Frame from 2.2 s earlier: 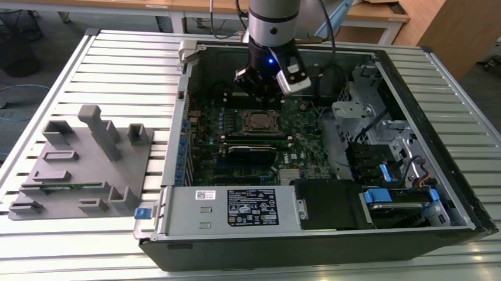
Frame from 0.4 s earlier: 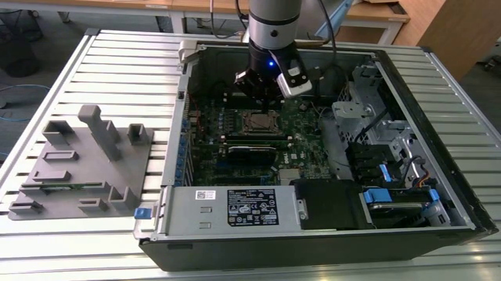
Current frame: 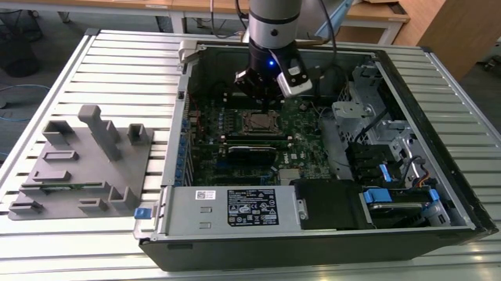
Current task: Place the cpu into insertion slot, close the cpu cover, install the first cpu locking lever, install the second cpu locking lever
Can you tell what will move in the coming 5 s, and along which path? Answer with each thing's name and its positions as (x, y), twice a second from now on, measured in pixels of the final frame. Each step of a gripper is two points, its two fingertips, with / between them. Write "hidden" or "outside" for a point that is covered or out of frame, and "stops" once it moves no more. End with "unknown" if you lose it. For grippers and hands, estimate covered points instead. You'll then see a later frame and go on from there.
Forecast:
gripper: (266, 116)/(266, 116) (267, 116)/(266, 116) (267, 115)/(266, 115) (267, 115)/(266, 115) (267, 115)/(266, 115) (267, 117)/(267, 117) (267, 120)/(267, 120) (267, 123)/(267, 123) (267, 125)/(267, 125) (265, 126)/(265, 126) (263, 128)/(263, 128)

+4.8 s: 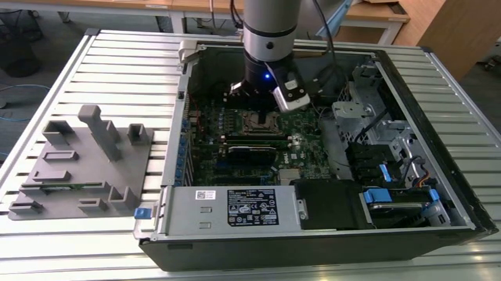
gripper: (264, 127)/(264, 127) (263, 129)/(262, 129) (262, 131)/(261, 131) (260, 132)/(260, 132) (259, 132)/(259, 132) (258, 132)/(258, 132) (255, 132)/(255, 132) (254, 133)/(254, 133) (254, 134)/(254, 134) (254, 135)/(253, 135) (251, 136)/(250, 136)

